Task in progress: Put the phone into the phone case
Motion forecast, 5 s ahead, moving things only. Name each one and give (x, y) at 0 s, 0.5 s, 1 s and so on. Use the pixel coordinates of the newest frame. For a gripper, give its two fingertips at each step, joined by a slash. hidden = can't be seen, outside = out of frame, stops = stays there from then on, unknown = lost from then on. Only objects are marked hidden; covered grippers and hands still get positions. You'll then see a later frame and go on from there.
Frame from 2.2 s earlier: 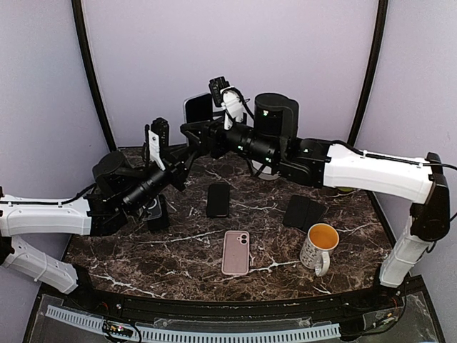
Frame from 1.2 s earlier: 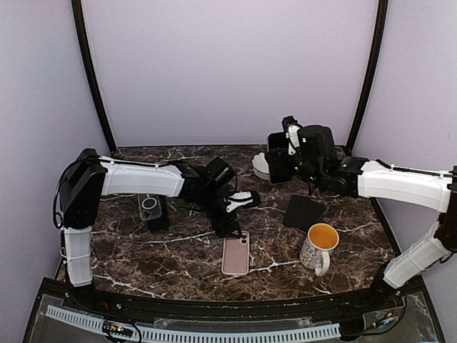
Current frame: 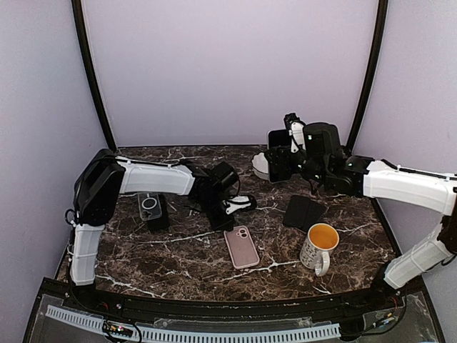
black smartphone: (279, 156) (277, 154) (276, 157) (265, 176) (250, 199) (236, 222) (239, 231) (240, 235) stops
robot's left gripper: (229, 228)/(230, 229) (221, 219)/(222, 220) (226, 220)/(226, 221) (221, 210)/(230, 224) (149, 135)/(177, 144) (130, 142)/(160, 148) (134, 143)/(163, 149) stops
robot's right gripper: (267, 153)/(287, 150) (265, 152)/(285, 148) (264, 155)/(284, 151) (263, 158)/(283, 153) (244, 174)/(263, 169) (222, 224)/(240, 215) (227, 233)/(245, 224) (227, 236)/(246, 228) stops

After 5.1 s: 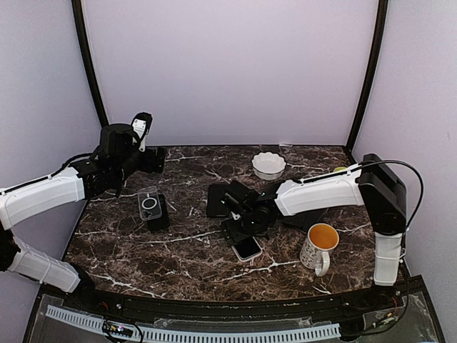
black smartphone: (241, 239) (242, 239) (242, 239) (242, 239) (242, 239) (242, 239) (242, 239) (243, 238) (243, 238) (235, 219) (216, 178)
pink phone case: (241, 239) (242, 239) (242, 239) (242, 239) (242, 239) (242, 239) (242, 239) (243, 239) (243, 238) (235, 219) (215, 178)
robot's left gripper: (137, 143)/(165, 151) (137, 143)/(165, 151) (138, 144)/(166, 152) (139, 145)/(167, 153) (139, 145)/(167, 153) (139, 145)/(167, 153) (139, 145)/(167, 153) (139, 145)/(167, 154) (140, 145)/(167, 154) (151, 147)/(176, 156) (187, 155)/(207, 163)
robot's right gripper: (227, 238)/(249, 228) (230, 237)/(248, 228) (233, 246)/(241, 240) (237, 249)/(237, 249) (239, 245)/(239, 245) (252, 238)/(254, 237) (239, 245)/(265, 231) (235, 250)/(260, 237) (238, 248)/(257, 238) (233, 241)/(252, 230) (208, 188)/(230, 179)

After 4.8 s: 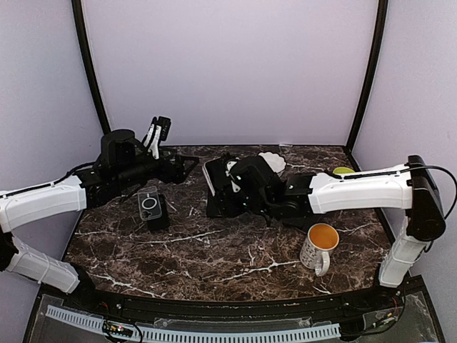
black smartphone: (219, 182) (210, 170) (210, 169) (210, 206) (210, 231) (210, 232) (210, 232) (210, 233) (211, 238) (211, 240) (213, 242)
pink phone case: (218, 182) (209, 170) (209, 169) (210, 206) (210, 231) (210, 232) (210, 232) (210, 233) (211, 238) (211, 240) (213, 242)
robot's left gripper: (177, 152)/(198, 160) (188, 149)/(202, 152) (201, 152)/(203, 153) (207, 210)/(209, 213) (202, 221)/(205, 225) (202, 220)/(205, 225) (204, 219)/(207, 225) (205, 223)/(208, 227) (207, 227)/(209, 232) stops
robot's right gripper: (215, 199)/(237, 190) (202, 186)/(224, 174) (201, 185)/(223, 173) (217, 200)/(239, 177) (202, 202)/(225, 184) (198, 209)/(221, 190) (199, 209)/(223, 191) (213, 214)/(233, 192) (224, 230)/(230, 206) (219, 238)/(221, 226) (216, 234)/(216, 232)

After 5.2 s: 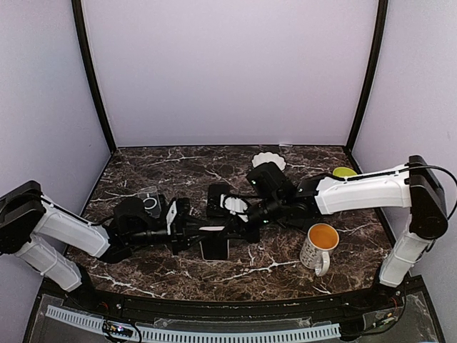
black smartphone: (214, 243) (219, 237) (216, 215) (211, 200) (211, 196) (210, 195) (213, 191) (232, 178) (242, 191) (244, 192) (247, 196)
pink phone case: (214, 243) (219, 237) (216, 215) (211, 200) (211, 196) (210, 195) (213, 191) (232, 178) (242, 191) (244, 192) (247, 196)
robot's left gripper: (209, 224)/(211, 233) (211, 230)/(214, 245) (213, 229)/(214, 231) (212, 211)/(212, 214) (211, 210)/(211, 213) (210, 207)/(211, 210) (211, 211)/(212, 214) (195, 176)/(214, 191) (179, 145)/(205, 157) (174, 160)/(199, 173) (174, 160)/(199, 172)
robot's right gripper: (220, 236)/(220, 233) (227, 228)/(227, 225) (228, 218)/(228, 203) (224, 217)/(224, 209) (224, 222)/(224, 209) (226, 220)/(225, 207) (220, 195)/(220, 194) (240, 177)/(241, 176) (245, 189)/(247, 189) (248, 190)/(251, 191) (250, 193)/(256, 194)

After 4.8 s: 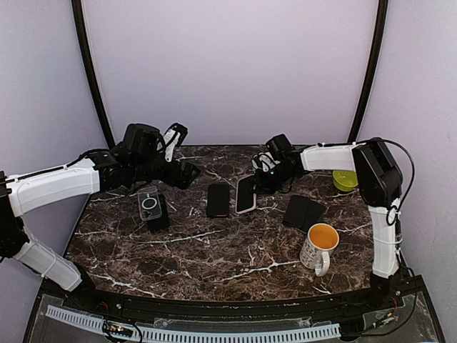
clear phone case with white ring: (149, 204) (149, 204) (149, 204) (149, 204) (149, 204) (149, 204) (149, 202) (153, 203) (176, 198) (189, 196) (191, 188)
robot's left gripper: (174, 160)/(199, 172) (175, 160)/(199, 173) (176, 161)/(200, 173) (176, 161)/(200, 174) (172, 168)/(195, 179) (131, 185)/(149, 182) (136, 199)/(146, 196) (145, 199)/(146, 198) (175, 176)/(176, 176) (194, 177)/(195, 178) (191, 177)/(191, 178)
robot's right gripper: (249, 192)/(254, 193) (252, 198)/(261, 199) (248, 199)/(259, 198) (256, 196)/(271, 194) (279, 186)/(306, 180) (283, 195)/(309, 187) (284, 193)/(309, 186) (285, 187)/(312, 180) (261, 167)/(285, 159) (204, 182)/(215, 174) (202, 187)/(202, 186)

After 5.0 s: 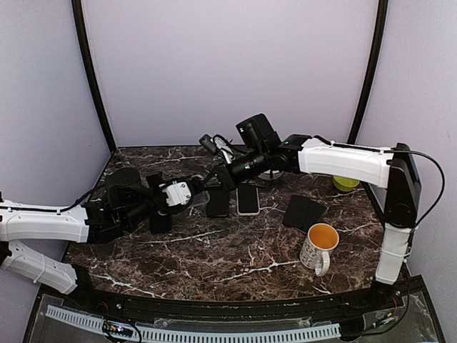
clear phone case with white ring: (191, 187) (203, 140) (196, 136) (189, 133) (190, 133) (213, 151) (219, 179) (231, 223) (240, 244) (243, 247) (243, 247)
robot's left gripper: (191, 177)/(191, 178) (153, 132)/(180, 153) (164, 122)/(175, 142) (165, 127)/(166, 142) (168, 127)/(169, 129) (200, 150)/(201, 152) (201, 157)/(202, 161) (168, 132)/(193, 144) (161, 130)/(188, 140) (159, 128)/(186, 138) (160, 133)/(187, 144)
robot's right gripper: (202, 187)/(202, 187) (230, 142)/(230, 142) (238, 118)/(238, 117) (223, 132)/(223, 131) (214, 137)/(224, 121) (225, 157)/(230, 137) (223, 160)/(224, 160) (241, 224)/(242, 225) (247, 238)/(250, 239) (244, 204)/(272, 203) (278, 199)/(305, 200)

